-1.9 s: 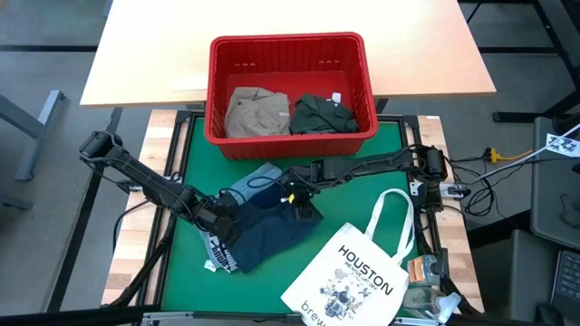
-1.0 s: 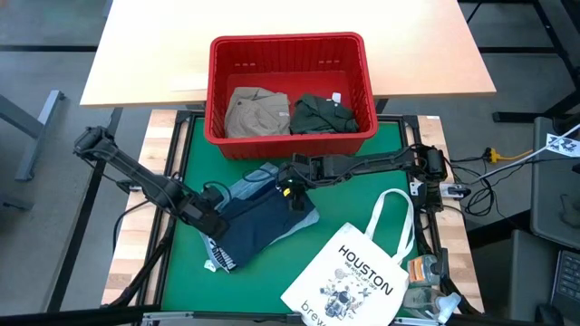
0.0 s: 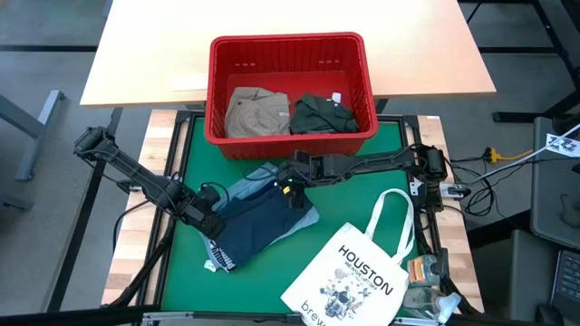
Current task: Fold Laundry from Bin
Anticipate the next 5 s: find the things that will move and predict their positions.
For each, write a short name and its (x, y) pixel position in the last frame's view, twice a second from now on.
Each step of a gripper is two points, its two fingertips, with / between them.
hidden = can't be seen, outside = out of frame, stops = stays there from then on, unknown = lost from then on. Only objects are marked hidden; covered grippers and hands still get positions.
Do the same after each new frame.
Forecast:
robot's left gripper: (211, 215)/(216, 221) (205, 218)/(210, 223) (191, 221)/(193, 223) (188, 235)/(189, 235) (211, 243)/(211, 243) (236, 234)/(236, 234) (249, 239)/(250, 239) (246, 251)/(246, 251) (250, 249)/(250, 249) (257, 219)/(257, 219) (252, 209)/(252, 209)
robot's right gripper: (286, 183)/(288, 173) (291, 182)/(292, 172) (303, 175)/(303, 165) (321, 175)/(322, 166) (325, 176)/(325, 166) (314, 197)/(313, 187) (296, 208)/(295, 198) (300, 213)/(299, 204) (297, 209)/(296, 199) (281, 210)/(280, 200) (281, 206)/(280, 197)

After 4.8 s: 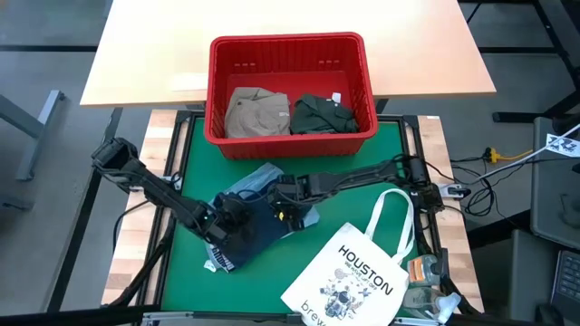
robot's left gripper: (254, 211)/(254, 211) (251, 207)/(251, 207) (250, 210)/(250, 210) (248, 218)/(248, 218) (251, 242)/(251, 242) (255, 246)/(255, 246) (255, 246)/(255, 247) (264, 243)/(264, 243) (274, 215)/(274, 216) (285, 184)/(290, 191) (284, 174)/(287, 181)
robot's right gripper: (282, 209)/(280, 199) (282, 204)/(281, 194) (283, 204)/(282, 194) (294, 200)/(293, 190) (300, 217)/(297, 207) (298, 226)/(295, 216) (297, 226)/(295, 217) (294, 208)/(291, 197) (295, 171)/(294, 160) (290, 116)/(294, 106) (294, 97)/(300, 88)

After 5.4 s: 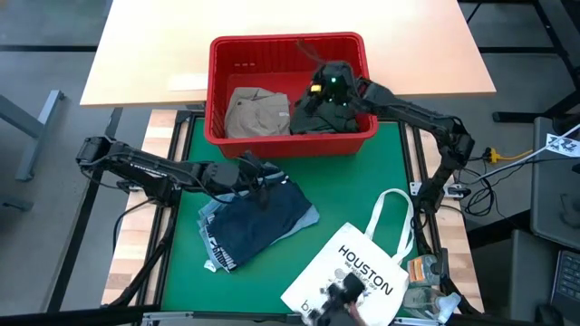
dark green buttoned shirt: (323, 116) (323, 116) (322, 116) (322, 117) (317, 111) (308, 102) (301, 98) (299, 115) (297, 131) (297, 143) (298, 151)
robot's left gripper: (282, 171)/(285, 179) (282, 171)/(285, 179) (281, 171)/(284, 179) (281, 171)/(284, 179) (281, 170)/(284, 177) (281, 170)/(284, 177) (280, 167)/(284, 175) (276, 143)/(281, 152) (259, 141)/(265, 148) (260, 168)/(265, 174) (256, 166)/(262, 171)
robot's right gripper: (308, 86)/(315, 79) (324, 98)/(330, 94) (322, 114)/(328, 111) (321, 121)/(327, 117) (322, 117)/(323, 117) (313, 80)/(313, 80) (304, 59)/(304, 59) (300, 87)/(300, 86) (299, 138)/(299, 138) (297, 179)/(297, 178) (293, 190)/(292, 190)

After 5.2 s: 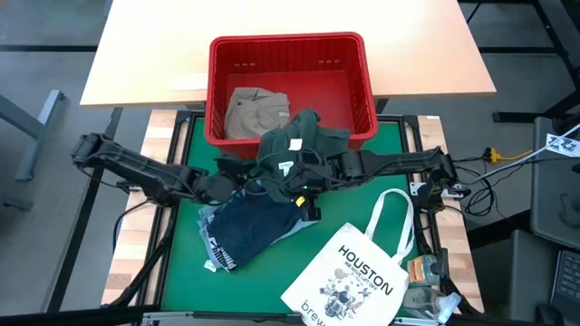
dark green buttoned shirt: (298, 154) (298, 154) (297, 155) (298, 157) (300, 159) (301, 160) (300, 159) (300, 159) (297, 158) (278, 158) (254, 164)
robot's left gripper: (259, 164)/(265, 169) (266, 168)/(268, 170) (268, 175)/(269, 176) (268, 175)/(269, 176) (267, 176)/(268, 176) (267, 176)/(267, 176) (267, 176)/(267, 176) (267, 174)/(268, 175) (265, 155)/(265, 155) (225, 111)/(225, 112) (187, 112)/(187, 113)
robot's right gripper: (292, 190)/(292, 189) (292, 190)/(292, 189) (292, 190)/(292, 189) (292, 195)/(292, 188) (323, 204)/(325, 192) (322, 188)/(324, 177) (330, 179)/(330, 169) (325, 177)/(325, 176) (315, 171)/(315, 171) (315, 160)/(315, 160) (295, 211)/(295, 211)

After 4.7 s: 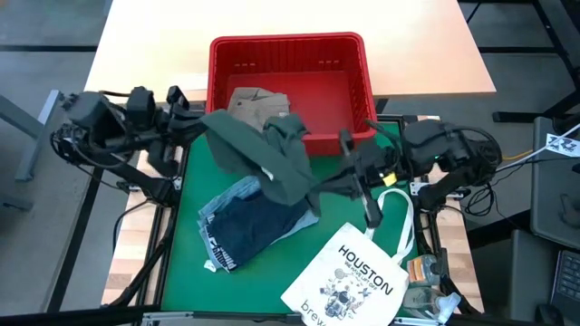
dark green buttoned shirt: (267, 158) (245, 168) (247, 163) (245, 166) (255, 179) (282, 190) (295, 195) (301, 195) stops
robot's left gripper: (216, 114)/(215, 115) (177, 109)/(177, 110) (167, 102)/(166, 102) (164, 98)/(163, 98) (196, 92)/(196, 93) (254, 120)/(254, 121) (308, 138)/(309, 139) (311, 140)/(314, 145) (324, 157)/(327, 169) (300, 240)/(299, 251) (286, 261)/(284, 271)
robot's right gripper: (312, 188)/(312, 188) (291, 221)/(291, 221) (316, 181)/(315, 181) (319, 143)/(319, 143) (286, 177)/(286, 177) (313, 179)/(313, 179) (347, 169)/(347, 169) (372, 157)/(372, 157) (384, 151)/(384, 151) stops

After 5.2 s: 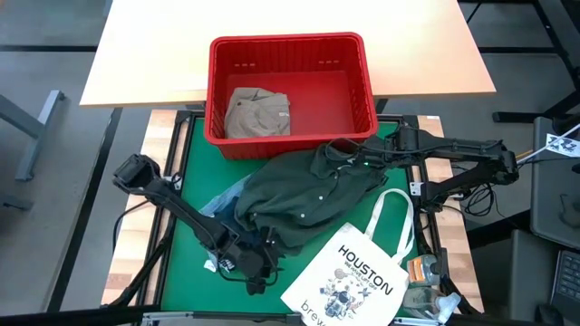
dark green buttoned shirt: (304, 194) (304, 194) (304, 194) (302, 195) (297, 199) (295, 202) stops
robot's left gripper: (286, 259)/(284, 269) (291, 243)/(291, 253) (288, 248)/(288, 249) (266, 238)/(266, 238) (211, 226)/(211, 226) (218, 255)/(218, 255) (219, 257)/(219, 257) (221, 254)/(221, 254) stops
robot's right gripper: (385, 154)/(385, 154) (385, 154)/(385, 154) (385, 154)/(385, 154) (378, 154)/(378, 154) (377, 150)/(377, 150) (381, 166)/(381, 166) (388, 159)/(388, 159) (388, 161)/(391, 155) (383, 191)/(386, 183) (353, 231)/(351, 222) (349, 252)/(346, 243)

